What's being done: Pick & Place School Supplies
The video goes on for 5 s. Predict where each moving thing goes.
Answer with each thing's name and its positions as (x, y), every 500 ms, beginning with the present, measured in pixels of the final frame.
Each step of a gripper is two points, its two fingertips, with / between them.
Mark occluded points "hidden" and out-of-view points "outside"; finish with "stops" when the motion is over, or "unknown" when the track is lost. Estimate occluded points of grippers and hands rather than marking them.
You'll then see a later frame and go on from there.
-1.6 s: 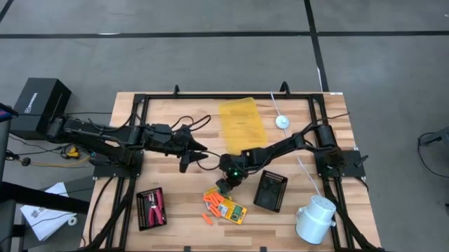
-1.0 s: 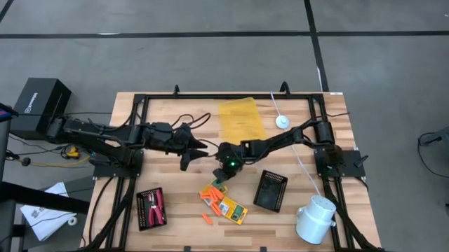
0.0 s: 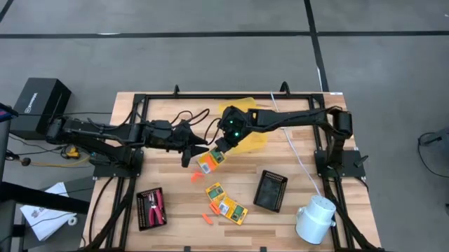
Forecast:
yellow crayon pack: (211, 160) (210, 152) (209, 143) (217, 127) (239, 117) (244, 119) stops
orange eraser: (206, 160) (200, 164) (195, 168) (192, 171) stops
orange eraser: (196, 176) (192, 181) (188, 186) (185, 189) stops
robot's left gripper: (208, 144)/(209, 151) (207, 145)/(208, 152) (208, 145)/(209, 151) (207, 146)/(208, 153) (208, 142)/(209, 149) (208, 140)/(209, 147) (206, 142)/(207, 149) (197, 165)/(198, 170) (204, 171)/(206, 177) (209, 176)/(211, 181) (210, 185)/(212, 189)
robot's right gripper: (216, 149)/(216, 149) (216, 144)/(216, 144) (214, 139)/(214, 139) (225, 117)/(225, 117) (244, 108)/(244, 108) (246, 110)/(248, 109) (240, 107)/(247, 103) (239, 89)/(244, 85) (247, 83)/(252, 78) (250, 82)/(255, 76) (247, 86)/(253, 80)

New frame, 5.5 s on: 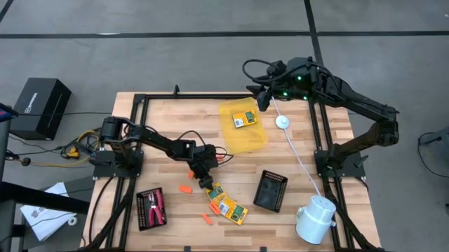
yellow crayon pack: (218, 196) (220, 198) (222, 200) (227, 186) (232, 155) (235, 131) (244, 128) (241, 130) (237, 130) stops
yellow crayon pack: (232, 211) (234, 212) (236, 215) (239, 217) stops
robot's left gripper: (210, 188)/(212, 192) (212, 192)/(214, 196) (215, 192)/(215, 192) (222, 181)/(222, 181) (225, 148)/(225, 148) (226, 128)/(226, 128) (241, 125)/(241, 125) (241, 123)/(242, 124) (235, 129)/(238, 131) (239, 122)/(243, 124) (242, 118)/(246, 120)
robot's right gripper: (247, 87)/(252, 81) (247, 88)/(251, 81) (247, 87)/(251, 81) (246, 85)/(250, 79) (244, 80)/(249, 75) stops

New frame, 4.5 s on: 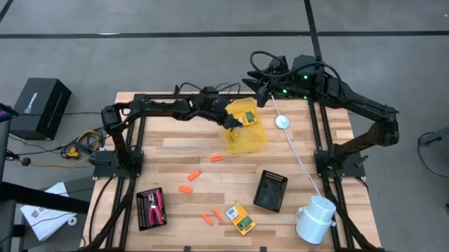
robot's left gripper: (239, 122)/(243, 124) (242, 118)/(246, 120) (238, 126)/(239, 131) (209, 130)/(211, 139) (194, 136)/(195, 144) (186, 141)/(185, 150) stops
robot's right gripper: (243, 80)/(247, 74) (242, 79)/(247, 73) (242, 87)/(246, 81) (246, 132)/(249, 126) (231, 214)/(237, 211) (222, 250)/(228, 251) outside/(228, 251) outside (226, 251)/(232, 251) (216, 243)/(222, 243) (225, 239)/(231, 239)

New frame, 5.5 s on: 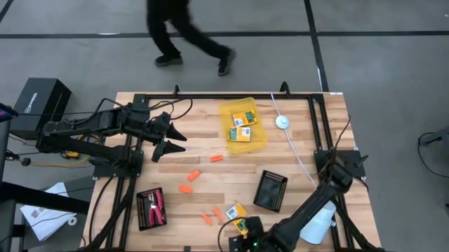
yellow crayon pack: (241, 219) (240, 219) (239, 217) (234, 212) (229, 207) (226, 206) (233, 186) (227, 148) (227, 119) (230, 116) (234, 118)
robot's right gripper: (237, 244)/(244, 243) (235, 243)/(242, 242) (242, 236)/(249, 235) (234, 224)/(241, 223) (236, 218)/(236, 218) (233, 215)/(233, 215) (229, 195)/(229, 195) (226, 157)/(226, 157) (230, 121)/(230, 121) (235, 105)/(235, 105) (240, 107)/(240, 107)

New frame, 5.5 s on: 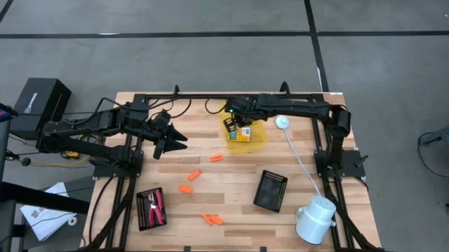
robot's left gripper: (187, 140)/(187, 147) (187, 140)/(187, 147) (194, 147)/(194, 156) (198, 181)/(193, 190) (201, 201)/(195, 210) (207, 207)/(201, 214) (207, 209)/(201, 217) (207, 212)/(201, 220) (208, 214)/(202, 221) (205, 217)/(204, 220) (206, 217)/(206, 217)
robot's right gripper: (239, 121)/(240, 120) (234, 122)/(242, 118) (238, 116)/(245, 111) (255, 113)/(261, 107) (246, 117)/(251, 112) (242, 117)/(247, 112) stops

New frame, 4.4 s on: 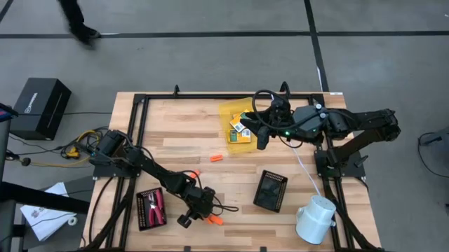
orange eraser: (208, 218) (210, 215) (211, 212) (215, 206) (222, 176) (217, 145) (219, 141) (221, 138) (222, 134) (222, 137) (221, 139)
robot's left gripper: (206, 217)/(203, 220) (206, 217)/(205, 218) (210, 211)/(209, 212) (214, 204)/(214, 204) (218, 175)/(218, 175) (213, 145)/(213, 146) (213, 141)/(213, 141) (213, 138)/(213, 138) (218, 137)/(218, 137) stops
robot's right gripper: (241, 120)/(246, 114) (241, 119)/(246, 114) (241, 119)/(245, 113) (241, 116)/(246, 110) (240, 122)/(245, 115) (234, 132)/(238, 125) (225, 139)/(229, 132) (224, 139)/(229, 132) (217, 140)/(221, 132) (219, 137)/(221, 133) (220, 136)/(220, 135)

